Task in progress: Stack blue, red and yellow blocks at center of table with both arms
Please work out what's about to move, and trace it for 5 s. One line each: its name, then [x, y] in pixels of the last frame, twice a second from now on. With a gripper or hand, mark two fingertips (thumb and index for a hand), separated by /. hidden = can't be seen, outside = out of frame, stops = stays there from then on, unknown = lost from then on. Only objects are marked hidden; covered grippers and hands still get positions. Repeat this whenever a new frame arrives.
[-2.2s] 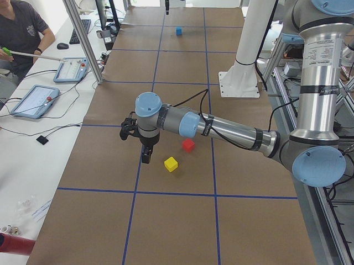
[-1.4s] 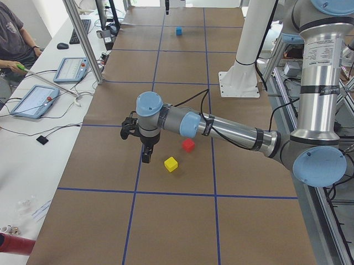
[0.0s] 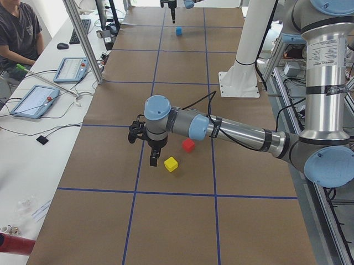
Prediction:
blue block: [179, 31] [179, 31] [179, 32] [178, 32] [175, 31] [172, 30] [166, 40] [164, 58] [161, 76] [162, 78] [164, 79]
hand on the left: [38, 62]/[39, 66] [38, 59]/[40, 62] [39, 55]/[41, 59] [39, 50]/[41, 54] [38, 37]/[40, 41] [36, 24]/[39, 29] [41, 26]/[45, 31] [39, 24]/[43, 29] [37, 22]/[41, 27] [37, 23]/[41, 28] [37, 25]/[42, 30]
hand on the right: outside outside outside [39, 46]/[41, 50] [36, 35]/[38, 37] [32, 23]/[35, 23] [36, 27]/[38, 26] [34, 24]/[37, 23] stops
robot's right gripper: [175, 25]/[174, 20] [176, 29]/[176, 24] [178, 32]/[177, 27] [179, 34]/[178, 28] [180, 34]/[179, 30] [175, 33]/[175, 30] [165, 50]/[167, 47] [161, 72]/[163, 68] [161, 81]/[163, 77] [164, 83]/[165, 79] [165, 84]/[166, 80]

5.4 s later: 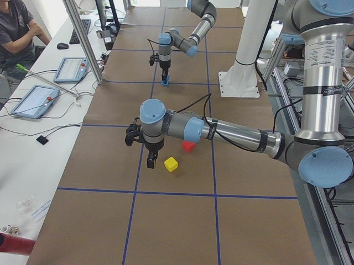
red block: [188, 145] [188, 145] [188, 145] [188, 145] [188, 145] [189, 146] [191, 148] [190, 148] [190, 147] [188, 142] [182, 123]
hand on the left: [38, 26]/[42, 31] [36, 23]/[40, 28] [34, 21]/[39, 26] [35, 21]/[40, 26] [35, 21]/[39, 26] [37, 24]/[41, 28] [39, 27]/[44, 32] [36, 24]/[40, 29] [32, 20]/[37, 25] [34, 23]/[39, 28] [37, 26]/[42, 30]
robot's left gripper: [153, 166]/[157, 148] [153, 166]/[157, 148] [158, 155]/[160, 139] [175, 142]/[170, 128] [190, 146]/[181, 135] [196, 150]/[188, 140] [196, 150]/[188, 139] [196, 151]/[188, 140] [194, 152]/[190, 144] [189, 136]/[186, 129] [179, 103]/[176, 96]
robot's right gripper: [166, 85]/[167, 80] [166, 84]/[167, 77] [165, 67]/[167, 62] [165, 54]/[168, 49] [166, 53]/[168, 48] [167, 52]/[169, 47] [167, 51]/[169, 46] [167, 50]/[170, 45] [168, 50]/[170, 45] [168, 50]/[170, 45] [167, 48]/[170, 43]

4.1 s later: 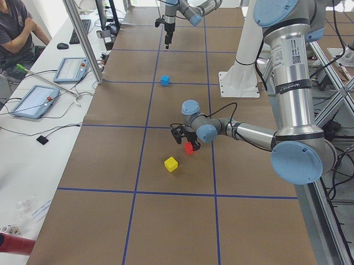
red block: [190, 147] [187, 140] [179, 116] [171, 89] [166, 78] [164, 76] stops
hand on the left: [32, 19]/[36, 24] [35, 24]/[40, 29] [37, 26]/[42, 31] [40, 28]/[44, 33] [39, 27]/[43, 32] [36, 24]/[41, 29] [35, 23]/[40, 28] [36, 25]/[41, 30] stops
hand on the right: [27, 20]/[29, 18] [30, 23]/[33, 22] [32, 26]/[35, 24] [34, 28]/[37, 27] [33, 26]/[36, 25] [31, 23]/[34, 22] [30, 22]/[33, 21] [31, 24]/[34, 23] stops
robot's left gripper: [194, 150]/[189, 143] [186, 128]/[183, 121] [178, 95]/[176, 88] [171, 84]/[172, 78] [165, 81]/[167, 76] [163, 79]/[165, 75] stops
robot's right gripper: [168, 50]/[170, 45] [168, 50]/[171, 45] [167, 47]/[169, 41] [166, 42]/[168, 37] stops

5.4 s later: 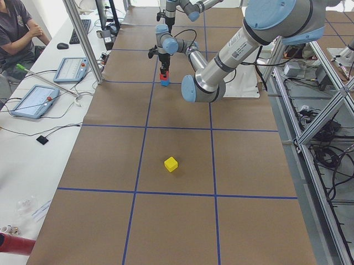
hand on the left: [38, 26]/[43, 31] [37, 25]/[42, 29] [37, 23]/[41, 27] [39, 24]/[44, 29] [43, 31]/[48, 35] [46, 37]/[51, 39] [44, 40]/[49, 43] [37, 55]/[40, 58] [33, 62]/[35, 66] stops
hand on the right: [32, 26]/[35, 25] [31, 24]/[35, 23] [30, 22]/[35, 21] [32, 23]/[38, 25] [37, 31]/[44, 33] [41, 36]/[48, 38] [41, 37]/[48, 39] outside outside outside outside
robot's left gripper: [165, 78]/[168, 74] [165, 78]/[168, 74] [166, 78]/[168, 73] [166, 78]/[169, 74] [166, 78]/[169, 73] [166, 77]/[170, 69] [165, 79]/[169, 71] [158, 115]/[166, 105] [162, 147]/[165, 134] [170, 164]/[164, 151] [170, 168]/[162, 155]

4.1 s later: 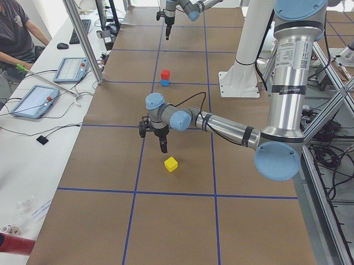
yellow block: [171, 164] [171, 164] [171, 164] [171, 164] [171, 165] [171, 165] [170, 158] [165, 121] [160, 87] [158, 68] [162, 68]
hand on the right: outside outside outside [43, 46]/[44, 50] [42, 47]/[43, 51] [42, 48]/[43, 52] [41, 49]/[43, 52] [41, 49]/[43, 52] [41, 49]/[43, 52] [26, 30]/[26, 31] [4, 3]/[1, 1]
robot's left gripper: [165, 152]/[164, 139] [170, 167]/[163, 154] [170, 168]/[162, 156] [171, 170]/[163, 158] [173, 172]/[165, 160] [176, 172]/[167, 160] [176, 165]/[171, 158] [168, 119]/[165, 112] [164, 83]/[164, 77] [158, 70]/[160, 65] [163, 72]/[165, 68]

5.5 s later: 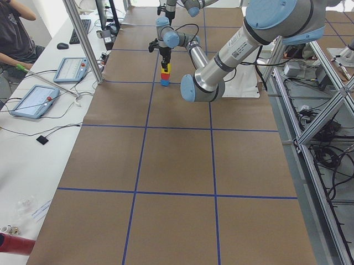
hand on the left: [32, 64]/[32, 68] [38, 56]/[38, 60] [39, 54]/[40, 58] [39, 56]/[39, 60] [38, 58]/[38, 62] [37, 57]/[38, 61] [36, 59]/[37, 62] [34, 61]/[34, 65] stops
hand on the right: outside [25, 40]/[23, 44] [28, 44]/[27, 47] [32, 49]/[32, 52] [36, 55]/[38, 58] [37, 52]/[40, 56] [38, 50]/[41, 54] stops

